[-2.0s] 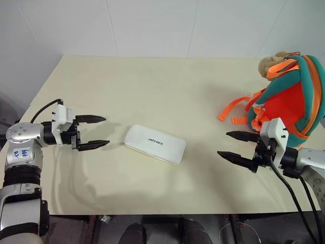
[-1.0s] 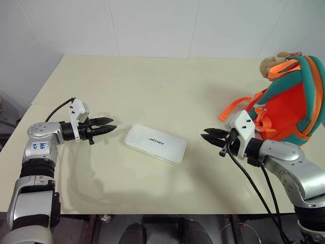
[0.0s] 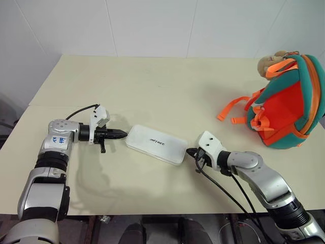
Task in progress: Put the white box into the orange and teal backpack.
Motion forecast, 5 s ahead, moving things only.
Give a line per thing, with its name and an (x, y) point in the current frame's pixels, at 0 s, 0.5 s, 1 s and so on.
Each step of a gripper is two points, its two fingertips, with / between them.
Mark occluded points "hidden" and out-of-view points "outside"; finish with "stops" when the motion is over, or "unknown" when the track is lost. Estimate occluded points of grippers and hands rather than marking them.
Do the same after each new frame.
white box: (156, 145) (149, 145) (148, 145) (148, 145) (151, 146) (158, 151) (167, 160) (171, 162) stops
left gripper: (127, 134)/(128, 135) (136, 140)/(137, 141) (131, 138)/(132, 139) (120, 132)/(120, 133) (122, 137)/(122, 138) (127, 149)/(127, 150) (134, 161)/(134, 162) (138, 164)/(139, 165) (120, 149)/(122, 153) (116, 133)/(127, 145) (119, 137)/(130, 147)
right gripper: (186, 150)/(186, 151) (177, 151)/(177, 152) (176, 151)/(176, 152) (177, 151)/(177, 152) (180, 151)/(180, 152) (190, 148)/(189, 149) (198, 154)/(198, 155) (204, 156)/(203, 157) (224, 148)/(221, 155) (225, 144)/(214, 153) (212, 147)/(203, 152)

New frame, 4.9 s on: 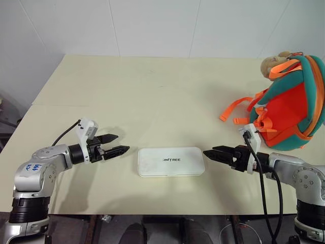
white box: (171, 162) (171, 162) (170, 162) (170, 162) (170, 162) (171, 160) (174, 159) (175, 158) (173, 159) (174, 159) (180, 158)
left gripper: (119, 136)/(130, 147) (117, 140)/(128, 149) (122, 148)/(132, 156) (126, 157)/(135, 163) (136, 157)/(145, 163) (141, 154)/(149, 158) (144, 153)/(153, 155) (146, 153)/(155, 154) (147, 153)/(155, 154) (146, 153)/(153, 153) (149, 152)/(155, 151)
right gripper: (212, 148)/(203, 152) (214, 143)/(202, 150) (213, 144)/(201, 154) (213, 144)/(201, 157) (210, 143)/(200, 157) (211, 143)/(201, 156) (214, 142)/(203, 155) (215, 142)/(204, 155) (214, 143)/(203, 156) (215, 142)/(204, 156) (219, 141)/(209, 154)

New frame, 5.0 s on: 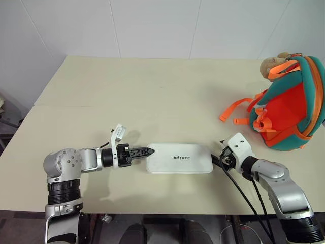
white box: (180, 158) (182, 158) (185, 160) (179, 160) (172, 162) (161, 162) (156, 161) (159, 158) (162, 154) (154, 135) (152, 127)
left gripper: (149, 152)/(155, 151) (151, 152)/(157, 151) (155, 156)/(161, 156) (160, 156)/(167, 156) (159, 158)/(166, 158) (149, 161)/(154, 162) (141, 163)/(146, 165) (141, 157)/(146, 159) (142, 152)/(146, 152) (134, 133)/(138, 132) (132, 128)/(135, 126)
right gripper: (219, 141)/(209, 154) (221, 140)/(211, 153) (224, 139)/(214, 152) (219, 140)/(209, 153) (210, 141)/(201, 155) (207, 142)/(195, 155) (205, 142)/(194, 156) (205, 142)/(194, 156) (205, 142)/(194, 156) (213, 137)/(201, 151) (240, 113)/(241, 121)

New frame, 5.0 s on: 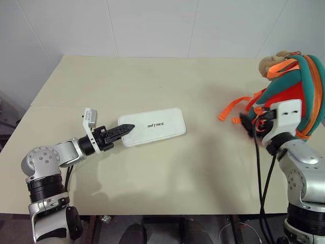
white box: (152, 127) (156, 129) (156, 131) (155, 133) (151, 132) (141, 131) (133, 127) (131, 124) (129, 122) (121, 108) (113, 93)
orange and teal backpack: (289, 104) (289, 104) (286, 99) (285, 99) (281, 97) (262, 92) (247, 93) (232, 99) (215, 105) (207, 119) (200, 132)
tan plush keychain: (271, 67) (271, 67) (267, 63) (266, 62) (262, 62) (230, 70) (211, 74) (193, 78) (173, 87) (168, 110) (164, 133)
left gripper: (132, 128)/(135, 126) (135, 129)/(139, 127) (134, 131)/(138, 129) (133, 132)/(137, 130) (130, 132)/(134, 130) (120, 129)/(124, 127) (113, 125)/(117, 123) (112, 122)/(115, 120) (110, 119)/(113, 118) (100, 107)/(103, 105) (90, 94)/(92, 93)
right gripper: (240, 113)/(241, 121) (248, 101)/(247, 111) (252, 91)/(244, 96) (256, 83)/(244, 88) (250, 81)/(245, 85) (218, 85)/(216, 87) (202, 87)/(200, 89) (191, 90)/(189, 91) (180, 98)/(178, 100) (183, 130)/(182, 132) (187, 161)/(186, 163)

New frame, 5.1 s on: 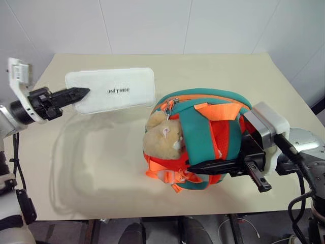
white box: (111, 90) (98, 82) (89, 86) (109, 109) (130, 120) (137, 115) (139, 104) (132, 97) (140, 102) (159, 110) (177, 118)
orange and teal backpack: (198, 135) (198, 134) (197, 132) (199, 130) (207, 132) (208, 131) (209, 129) (209, 130) (209, 130) (208, 129) (206, 128)
tan plush keychain: (163, 138) (164, 137) (165, 134) (165, 131) (166, 135) (165, 132) (165, 126) (165, 127) (165, 130) (162, 128) (158, 126)
left gripper: (88, 91)/(90, 90) (71, 86)/(72, 86) (59, 89)/(60, 91) (81, 105)/(83, 112) (105, 112)/(106, 121) (112, 104)/(113, 115) (115, 90)/(116, 101) (103, 80)/(104, 93) (111, 85)/(112, 98) (136, 93)/(137, 105) (160, 101)/(161, 112)
right gripper: (188, 167)/(187, 169) (189, 165)/(188, 167) (189, 161)/(188, 163) (187, 158)/(186, 160) (185, 157)/(184, 159) (183, 155)/(182, 157) (180, 154)/(179, 156) (180, 155)/(179, 157) (180, 154)/(179, 156) (179, 152)/(178, 155) (177, 151)/(176, 153)

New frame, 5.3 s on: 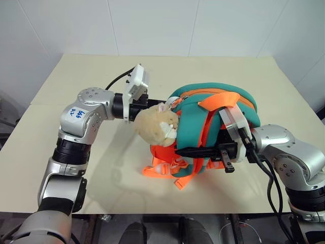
orange and teal backpack: (205, 128) (203, 128) (202, 126) (200, 125) (200, 124) stops
tan plush keychain: (156, 125) (155, 131) (154, 125) (155, 124) (161, 119) (166, 115) (169, 114) (154, 118) (143, 121) (144, 119) (145, 115)
left gripper: (175, 106)/(176, 116) (178, 114)/(175, 135) (170, 104)/(165, 131) (153, 100)/(150, 130) (152, 103)/(150, 136) (152, 101)/(152, 137) (151, 93)/(152, 131) (152, 102)/(151, 137) (150, 108)/(148, 140) (146, 108)/(146, 133) (143, 109)/(145, 125)
right gripper: (176, 150)/(175, 152) (175, 149)/(174, 151) (175, 147)/(174, 149) (176, 148)/(175, 150) (176, 146)/(175, 149) (177, 145)/(176, 147) stops

